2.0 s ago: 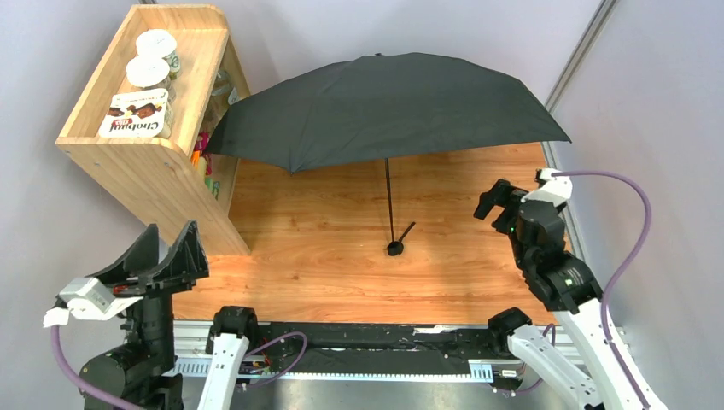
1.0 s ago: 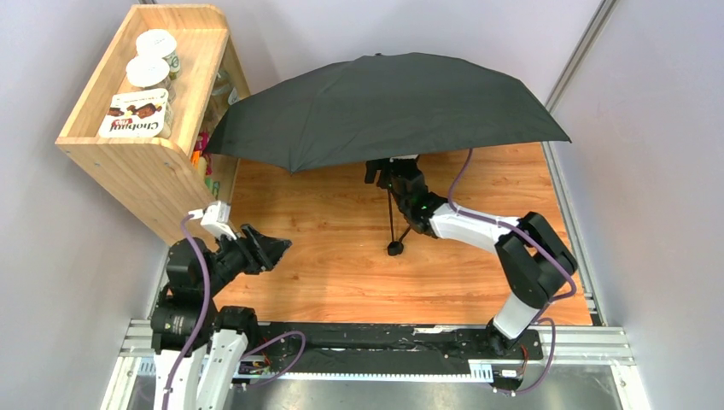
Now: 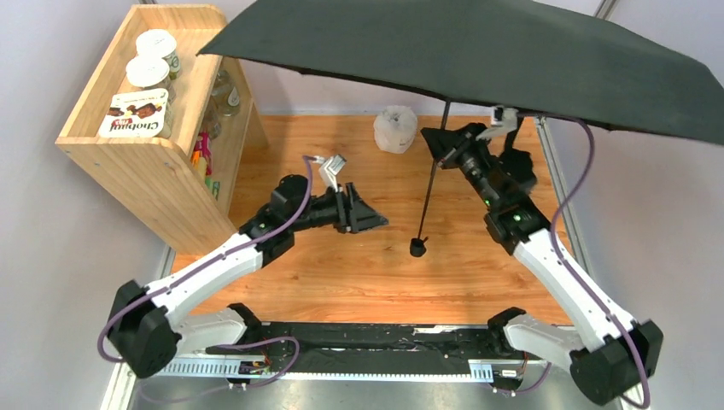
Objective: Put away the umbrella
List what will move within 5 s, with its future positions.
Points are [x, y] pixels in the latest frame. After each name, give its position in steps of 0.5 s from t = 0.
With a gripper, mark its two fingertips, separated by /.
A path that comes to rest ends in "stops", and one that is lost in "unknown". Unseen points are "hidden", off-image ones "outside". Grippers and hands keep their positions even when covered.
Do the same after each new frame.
black folding umbrella: [469, 63] [475, 70] [473, 76] [464, 83] [452, 91] [448, 99] [449, 110] [450, 122] [450, 125] [446, 127] [441, 142]
robot's left gripper: [379, 218]/[389, 220] [425, 215]/[429, 221] [438, 226]/[442, 230] [425, 225]/[425, 225] [415, 225]/[415, 225] [388, 184]/[408, 195] [410, 102]/[435, 106] [416, 101]/[443, 105] [421, 85]/[440, 89] [418, 75]/[433, 77] [418, 86]/[434, 89]
robot's right gripper: [423, 130]/[423, 130] [424, 152]/[424, 152] [420, 155]/[420, 155] [420, 154]/[423, 154] [407, 161]/[412, 161] [406, 174]/[406, 174] [404, 176]/[404, 176] [411, 176]/[411, 176] [411, 179]/[411, 179] stops

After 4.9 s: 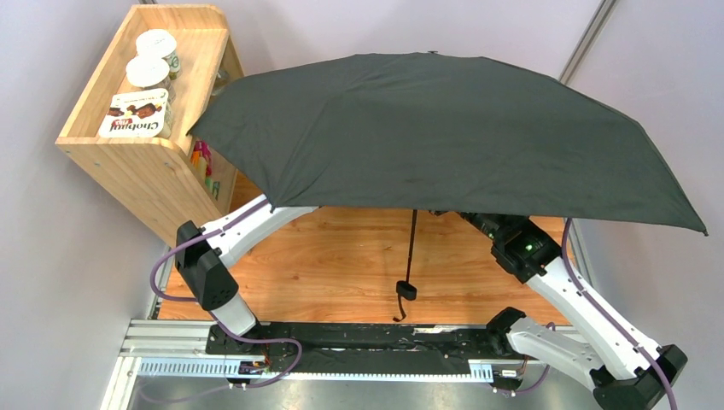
black folding umbrella: [441, 142] [439, 143] [429, 139] [416, 134] [442, 120] [487, 101] [485, 92] [462, 97] [461, 98] [461, 97] [453, 95]
robot's left gripper: [418, 84]/[434, 87] [422, 74]/[437, 77] [425, 82]/[429, 83] [415, 110]/[419, 110] [413, 153]/[428, 153] [406, 213]/[416, 218] [410, 230]/[410, 230] [394, 232]/[394, 232] stops
robot's right gripper: [409, 183]/[409, 182] [407, 182]/[407, 182] [405, 182]/[406, 182] [403, 180]/[403, 180] [424, 158]/[424, 158] [428, 146]/[428, 146] [424, 144]/[424, 145] [433, 90]/[439, 99] [430, 79]/[439, 89] [437, 94]/[451, 107] [425, 85]/[441, 100]

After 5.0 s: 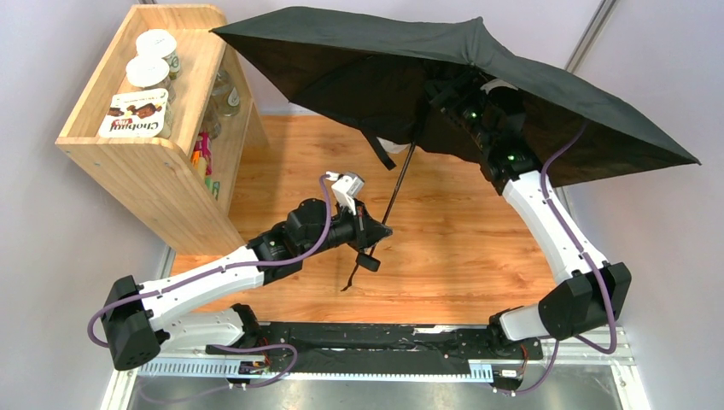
black folding umbrella: [452, 95] [459, 94] [425, 148] [452, 139] [448, 142] [435, 159] [428, 163] [438, 173] [428, 172] [421, 207] [427, 209]
robot's left gripper: [392, 230]/[392, 230] [393, 230]/[393, 230] [407, 213]/[407, 213] [391, 215]/[402, 220] [408, 214]/[411, 215] [411, 209]/[411, 209] [368, 250]/[372, 261] [386, 170]/[382, 194] [437, 168]/[439, 174] [411, 159]/[418, 164] [317, 184]/[331, 200]
robot's right gripper: [427, 82]/[442, 97] [437, 79]/[439, 81] [398, 183]/[400, 184] [418, 153]/[420, 155] [412, 156]/[413, 158] [398, 188]/[400, 189] [409, 165]/[411, 166] [403, 180]/[405, 179] [397, 190]/[399, 188] [394, 216]/[395, 213] [397, 220]/[398, 216]

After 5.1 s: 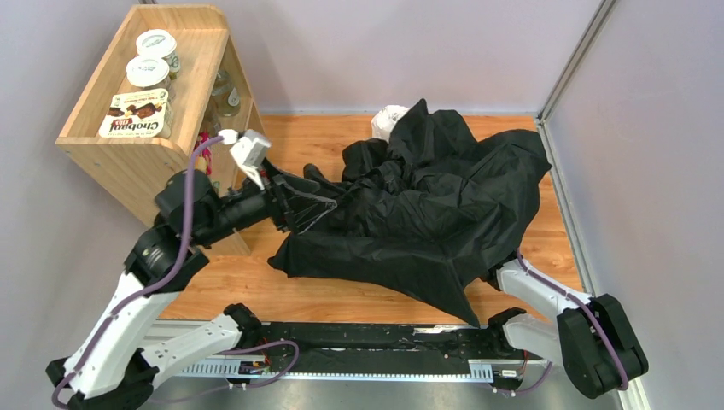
black folding umbrella: [428, 208] [426, 205] [427, 194] [407, 193] [405, 178] [419, 180] [430, 181] [432, 181] [441, 179] [442, 174] [452, 169]
robot's left gripper: [323, 184]/[338, 199] [378, 196]/[390, 203] [403, 182]/[403, 182] [391, 176]/[391, 176] [384, 169]/[389, 172] [337, 154]/[337, 154] [321, 190]/[331, 195] [301, 195]/[323, 201] [392, 162]/[393, 163] [388, 172]/[398, 181] [404, 188]/[415, 199]
robot's right gripper: [396, 221]/[397, 216] [393, 223]/[394, 219] [390, 217]/[391, 212] [388, 224]/[393, 207] [381, 223]/[381, 223] [385, 225]/[385, 224] [391, 211]/[391, 211] [394, 210]/[394, 210] [391, 214]/[391, 214] [392, 202]/[392, 202] [403, 185]/[404, 185]

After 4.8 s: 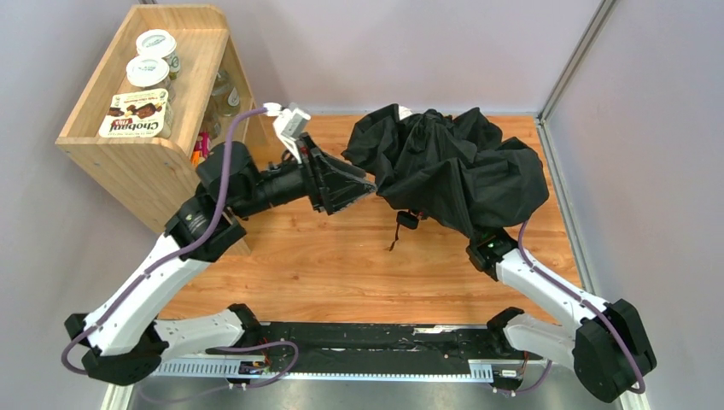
black folding umbrella: [450, 169] [455, 170] [440, 173] [429, 176] [423, 178] [417, 179] [414, 179] [414, 177] [416, 172] [420, 169] [421, 168]
robot's left gripper: [370, 174]/[380, 186] [422, 193]/[436, 202] [409, 173]/[409, 173] [373, 197]/[383, 212] [358, 183]/[374, 196] [372, 179]/[389, 190] [319, 186]/[338, 194] [359, 188]/[373, 194] [374, 174]/[385, 185] [378, 170]/[393, 177] [386, 170]/[396, 179]
robot's right gripper: [396, 188]/[397, 187] [406, 191]/[406, 191] [394, 208]/[395, 208] [392, 218]/[392, 218] [385, 233]/[385, 232] [385, 229]/[385, 228] [385, 227]/[385, 227] [384, 225]/[384, 224] stops

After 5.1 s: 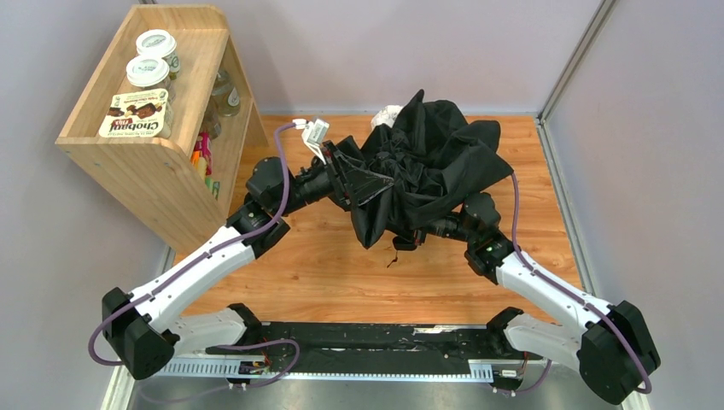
black folding umbrella: [421, 168] [421, 164] [423, 161] [427, 164] [412, 167] [386, 169] [363, 167] [358, 159] [359, 157] [369, 157] [373, 159]
robot's left gripper: [385, 170]/[394, 180] [384, 165]/[400, 171] [389, 161]/[403, 166] [396, 158]/[400, 161] [361, 160]/[368, 164] [343, 182]/[349, 189] [329, 175]/[337, 180] [326, 167]/[333, 171] [324, 164]/[332, 166] [333, 163]/[340, 166] [334, 167]/[341, 169]
robot's right gripper: [378, 223]/[378, 223] [380, 221]/[380, 221] [378, 222]/[378, 221] [378, 222]/[378, 221] [391, 267]/[409, 248] [424, 236]/[443, 210] [385, 234]/[397, 234] [370, 217]/[374, 214] [381, 225]/[381, 225] [326, 258]/[326, 258] [316, 279]/[320, 270]

